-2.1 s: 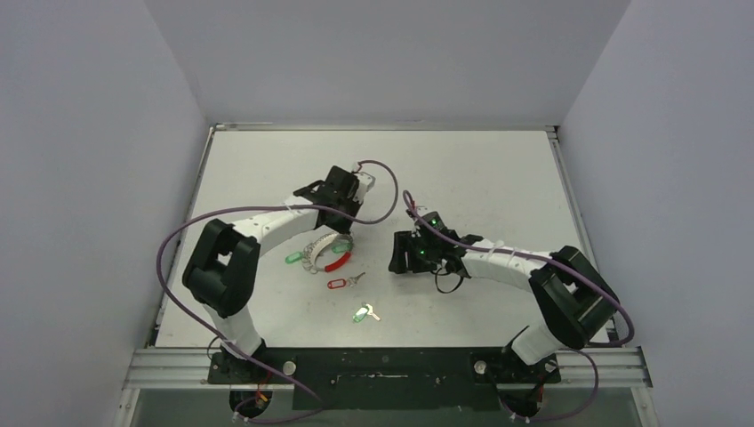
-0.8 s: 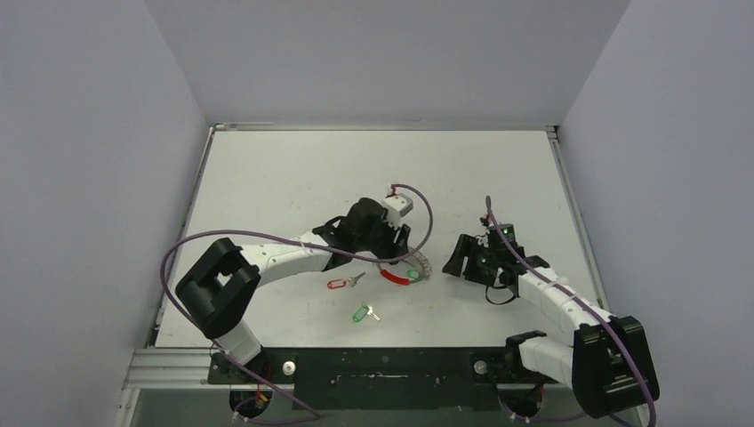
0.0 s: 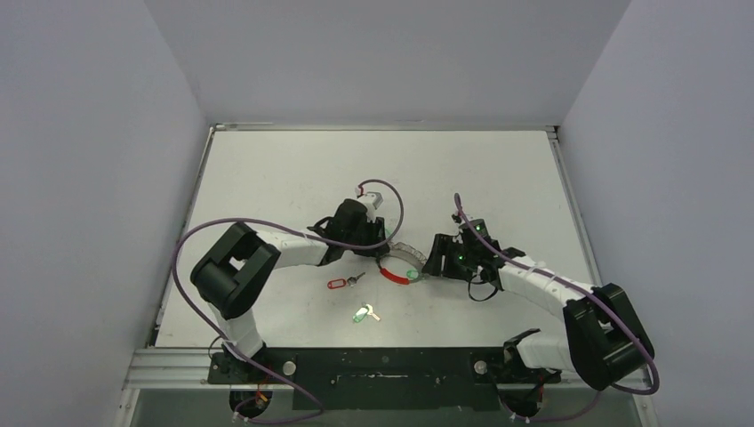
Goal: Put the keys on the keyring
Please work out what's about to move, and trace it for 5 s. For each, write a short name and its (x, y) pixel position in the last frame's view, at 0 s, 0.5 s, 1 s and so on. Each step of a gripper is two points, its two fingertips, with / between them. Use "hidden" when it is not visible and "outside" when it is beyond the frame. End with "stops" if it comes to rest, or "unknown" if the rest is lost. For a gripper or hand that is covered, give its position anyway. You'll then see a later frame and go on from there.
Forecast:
robot's left gripper: (377, 247)/(387, 249) (391, 225)/(400, 227) (386, 220)/(397, 225) (373, 247)/(382, 257) (405, 264)/(408, 277) (420, 257)/(421, 265) (422, 265)/(423, 272) (423, 267)/(424, 269) (413, 259)/(414, 261) (397, 261)/(398, 263) (396, 262)/(396, 265)
robot's right gripper: (424, 270)/(443, 273) (433, 266)/(455, 267) (436, 268)/(456, 266) (419, 269)/(432, 263) (429, 255)/(445, 249) (435, 254)/(450, 246) (435, 255)/(450, 247) (435, 255)/(450, 247) (421, 262)/(435, 248) (406, 278)/(411, 262) (400, 275)/(404, 261)

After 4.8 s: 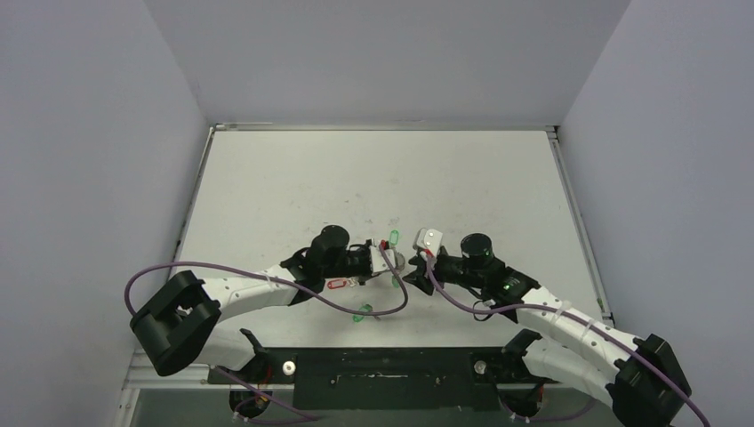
large metal keyring with red grip and green tags: (390, 262) (390, 262) (390, 262) (391, 263) (387, 268) (382, 276) (379, 279) (380, 280) (381, 282) (384, 293) (384, 293)
robot's left gripper: (396, 262)/(396, 265) (396, 262)/(396, 264) (396, 262)/(396, 264) (396, 262)/(397, 264) (387, 261)/(389, 275) (379, 268)/(381, 279) (384, 274)/(385, 287) (390, 275)/(391, 281) stops
robot's right gripper: (403, 277)/(408, 262) (396, 274)/(399, 263) (397, 270)/(398, 264) (399, 267)/(400, 265) (400, 268)/(400, 265) (396, 282)/(396, 278) (395, 284)/(395, 280) (394, 285)/(394, 282) (393, 284)/(394, 275) (397, 275)/(402, 252) (398, 275)/(400, 264)

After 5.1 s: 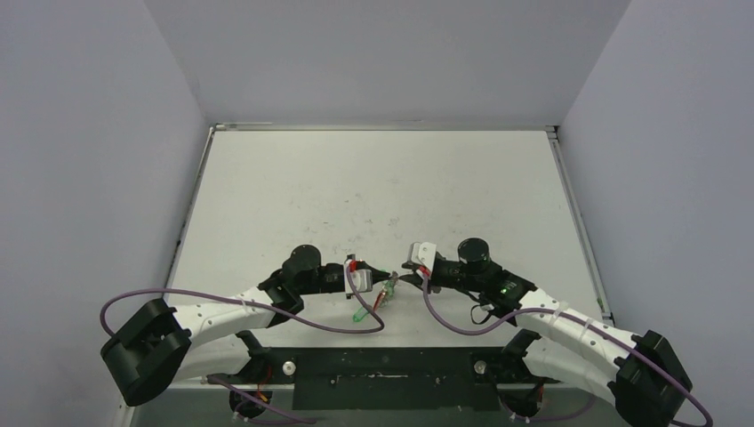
large metal keyring with red grip and green tags: (384, 293) (382, 293) (375, 292) (372, 290) (368, 287) (367, 287) (368, 285) (368, 287) (366, 300) stops
robot's left gripper: (390, 274)/(390, 277) (390, 273)/(390, 276) (388, 268)/(389, 277) (366, 252)/(375, 275) (362, 251)/(372, 271) (360, 255)/(369, 275) (367, 270)/(372, 282) (363, 264)/(369, 280) (360, 257)/(366, 271) (372, 267)/(375, 280) (372, 265)/(376, 275)
robot's right gripper: (399, 276)/(401, 266) (392, 278)/(393, 268) (388, 278)/(388, 275) (389, 269)/(389, 266) (382, 281)/(382, 277) (379, 280)/(380, 276) (379, 274)/(380, 271) (381, 272)/(381, 269) (382, 282)/(382, 278) (379, 279)/(379, 276) (377, 275)/(377, 272)

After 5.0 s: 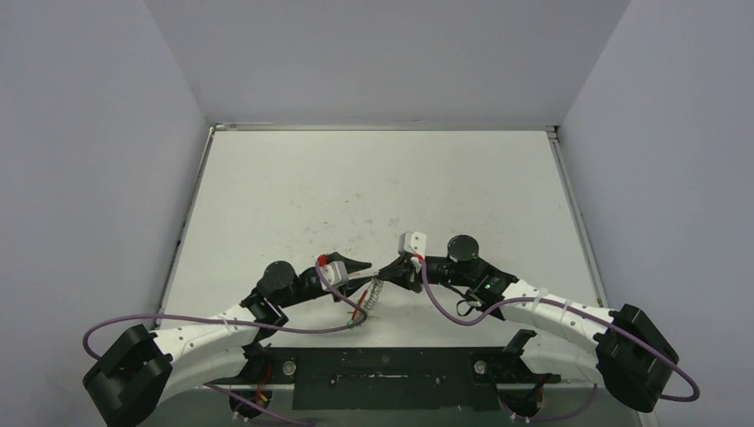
large metal keyring with red grip and green tags: (366, 298) (365, 293) (363, 286) (363, 290) (365, 291) (371, 288) (380, 285) (378, 287) stops
robot's left gripper: (372, 265)/(376, 275) (371, 263)/(374, 272) (358, 251)/(367, 268) (367, 249)/(374, 264) (375, 263)/(377, 270) (377, 264)/(377, 267) (375, 267)/(375, 269) (375, 268)/(375, 271) (376, 270)/(377, 272) (370, 258)/(375, 274) (363, 265)/(368, 279)
robot's right gripper: (377, 275)/(378, 272) (376, 273)/(377, 270) (378, 269)/(378, 266) (377, 270)/(378, 267) (377, 270)/(378, 267) (377, 271)/(378, 267) (380, 270)/(382, 255) (382, 275)/(382, 264) (377, 276)/(377, 268) stops

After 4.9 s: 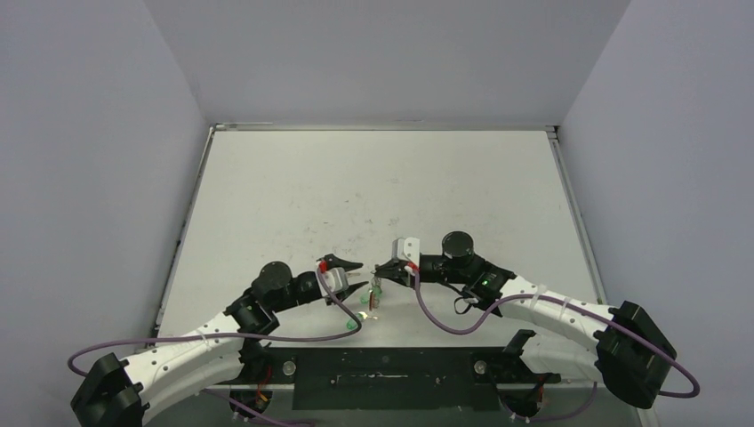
large metal keyring with red grip and green tags: (375, 291) (375, 287) (373, 288) (373, 292) (371, 288) (351, 267) (325, 244) (308, 255) (304, 261) (305, 261) (311, 262)
robot's left gripper: (363, 265)/(368, 280) (369, 263)/(372, 271) (371, 268)/(372, 271) (371, 271)/(372, 273) (369, 269)/(369, 272) (356, 244)/(357, 246) (314, 224)/(316, 226) (296, 239)/(298, 240) stops
robot's right gripper: (375, 273)/(375, 269) (371, 270)/(371, 267) (371, 270)/(371, 267) (372, 278)/(373, 263) (379, 282)/(387, 239) (384, 237)/(412, 210) (383, 240)/(413, 224) (362, 304)/(379, 277) (353, 317)/(362, 296) (356, 318)/(360, 304) (358, 310)/(359, 307)

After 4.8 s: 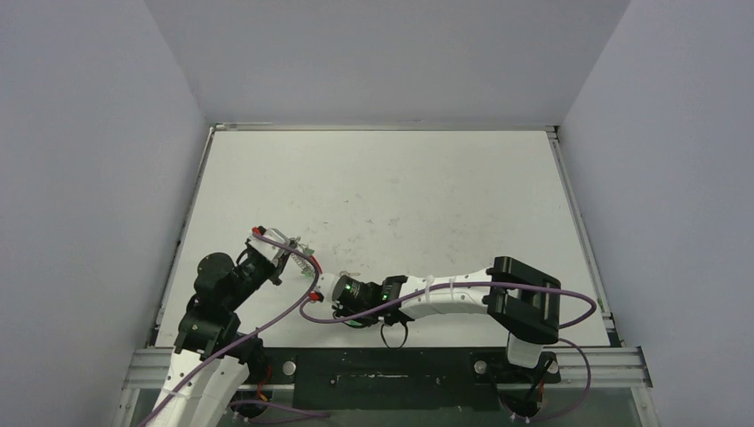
large metal keyring with red grip and green tags: (305, 261) (318, 263) (331, 266) (349, 272) (360, 283) stops
key with green tag: (359, 320) (374, 294) (388, 270) (387, 267) (387, 264) (388, 265) (397, 268) (407, 271) stops
robot's left gripper: (294, 241)/(296, 243) (299, 242)/(301, 244) (319, 241)/(321, 244) (346, 255)/(347, 258) (353, 263)/(354, 265) stops
robot's right gripper: (358, 312)/(359, 308) (366, 295)/(367, 293) (391, 264)/(393, 262) (389, 263)/(390, 261) (381, 263)/(382, 261) (389, 262)/(391, 260) (408, 267)/(414, 264) (408, 260)/(418, 255) (407, 274)/(417, 268) (411, 271)/(413, 270) (409, 260)/(412, 259)

